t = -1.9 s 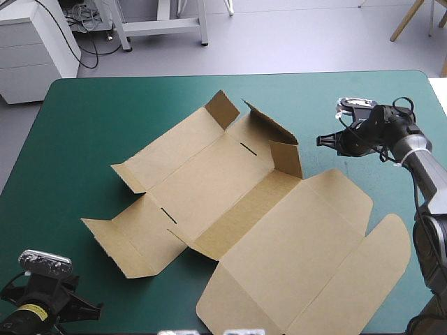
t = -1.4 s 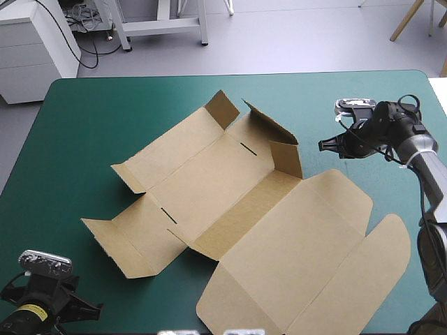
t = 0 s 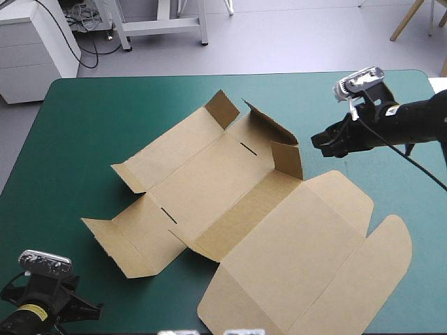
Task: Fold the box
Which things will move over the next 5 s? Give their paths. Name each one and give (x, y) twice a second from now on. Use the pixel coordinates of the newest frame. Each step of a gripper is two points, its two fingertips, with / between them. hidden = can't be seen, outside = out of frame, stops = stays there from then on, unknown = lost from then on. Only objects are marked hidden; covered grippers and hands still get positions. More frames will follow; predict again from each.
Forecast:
brown cardboard box: (257, 223) (257, 223) (257, 223) (257, 221) (257, 220) (251, 224) (237, 236) (236, 241) (236, 244) stops
left gripper: (71, 278)/(76, 280) (71, 278)/(76, 280) (71, 278)/(76, 280) (72, 276)/(77, 277) (73, 274)/(78, 275) (70, 266)/(75, 267) (64, 254)/(70, 256) stops
right gripper: (315, 144)/(314, 138) (294, 153)/(289, 133) (289, 165)/(292, 147) (286, 160)/(289, 148) (284, 155)/(286, 148) (271, 154)/(272, 150) (245, 161)/(246, 156) (236, 168)/(236, 162) (240, 165)/(240, 154) (250, 159)/(250, 139) (339, 135)/(347, 115)

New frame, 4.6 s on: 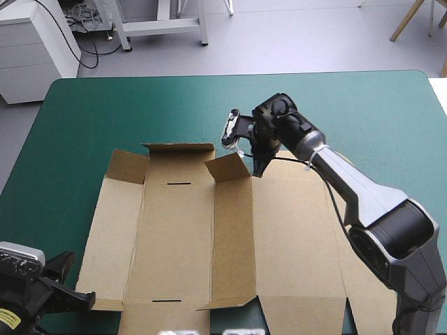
left gripper: (66, 254)/(72, 256) (66, 254)/(72, 256) (66, 251)/(72, 253) (74, 259)/(81, 261) (84, 266)/(90, 269) (97, 241)/(102, 245) (83, 233)/(87, 238) (63, 229)/(67, 234) (46, 225)/(48, 231) (52, 223)/(53, 236) (62, 225)/(61, 241)
right gripper: (252, 158)/(252, 135) (365, 133)/(377, 115) (401, 233)/(429, 221) (396, 254)/(422, 248) (391, 265)/(416, 263) stops

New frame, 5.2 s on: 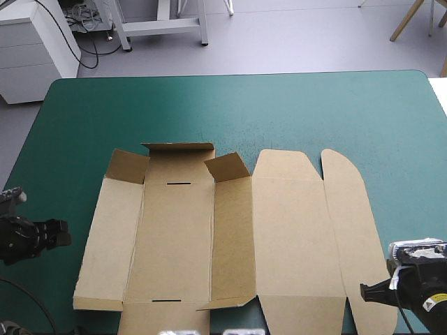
brown cardboard box: (236, 246) (236, 246) (237, 246) (235, 242) (239, 234) (252, 219) (259, 226) (265, 236) (268, 238) (264, 238) (264, 238)
left gripper: (66, 228)/(64, 244) (109, 266)/(99, 272) (121, 265)/(117, 269) (117, 250)/(113, 254) (126, 219)/(122, 221) (156, 162)/(152, 160) (200, 146)/(199, 142) (232, 151)/(233, 147) (240, 153)/(241, 149) (233, 154)/(233, 149) (233, 154)/(234, 149)
right gripper: (391, 265)/(416, 263) (391, 265)/(416, 263) (391, 265)/(416, 263) (391, 265)/(416, 263) (391, 265)/(416, 263) (391, 265)/(416, 263) (390, 265)/(416, 263) (390, 265)/(416, 263) (389, 265)/(416, 263) (384, 264)/(419, 263) (371, 264)/(426, 262)

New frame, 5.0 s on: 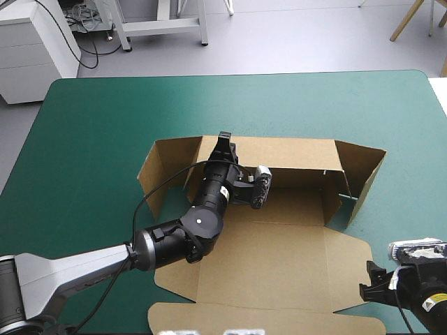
right gripper: (370, 264)/(426, 262) (376, 242)/(429, 238) (382, 131)/(423, 126) (362, 146)/(394, 137) (349, 173)/(378, 161) (339, 204)/(366, 188) (327, 206)/(362, 187) (320, 201)/(357, 184) (320, 192)/(346, 181) (327, 185)/(337, 181) (321, 181)/(328, 178)

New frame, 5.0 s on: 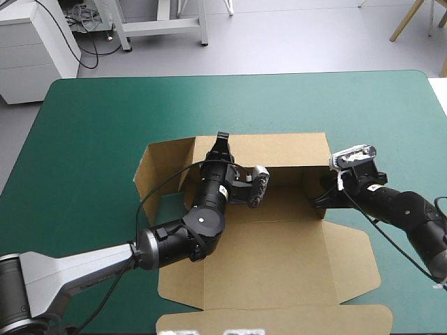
brown cardboard box: (261, 234) (260, 235) (258, 236) (259, 236) (263, 234) (267, 227) (263, 226) (263, 226) (263, 226) (270, 227) (275, 207)
left gripper: (230, 154)/(230, 149) (231, 169)/(231, 144) (238, 189)/(241, 146) (229, 193)/(234, 145) (179, 155)/(180, 108) (144, 152)/(95, 114) (87, 148)/(38, 132) (66, 146)/(46, 137) (69, 144)/(63, 139) (70, 144)/(64, 139) (89, 139)/(84, 133)
right gripper: (321, 181)/(328, 178) (321, 180)/(327, 177) (320, 180)/(326, 178) (320, 174)/(326, 172) (321, 156)/(326, 154) (314, 144)/(321, 142) (315, 138)/(338, 131) (314, 144)/(339, 140) (309, 166)/(333, 161) (316, 163)/(326, 159) (335, 142)/(343, 140)

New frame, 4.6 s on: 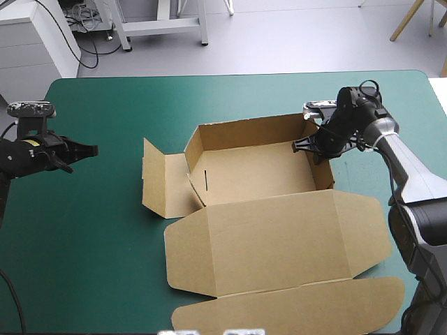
brown cardboard box: (271, 228) (276, 202) (280, 178) (256, 198) (233, 216) (217, 226) (216, 232) (217, 231) (217, 230) (227, 231) (241, 239)
left gripper: (71, 144)/(64, 139) (93, 137)/(88, 132) (115, 131)/(112, 126) (128, 144)/(123, 138) (138, 156)/(133, 149) (139, 163)/(145, 156) (136, 181)/(145, 175) (139, 178)/(146, 174) (141, 174)/(148, 171) (155, 169)/(161, 168) (175, 173)/(181, 172)
right gripper: (317, 163)/(325, 159) (339, 138)/(348, 135) (360, 114)/(369, 112) (315, 130)/(323, 128) (275, 145)/(282, 142) (256, 154)/(263, 151) (249, 159)/(256, 156) (253, 159)/(260, 157) (258, 160)/(265, 157) (275, 162)/(282, 161) (297, 175)/(304, 174)

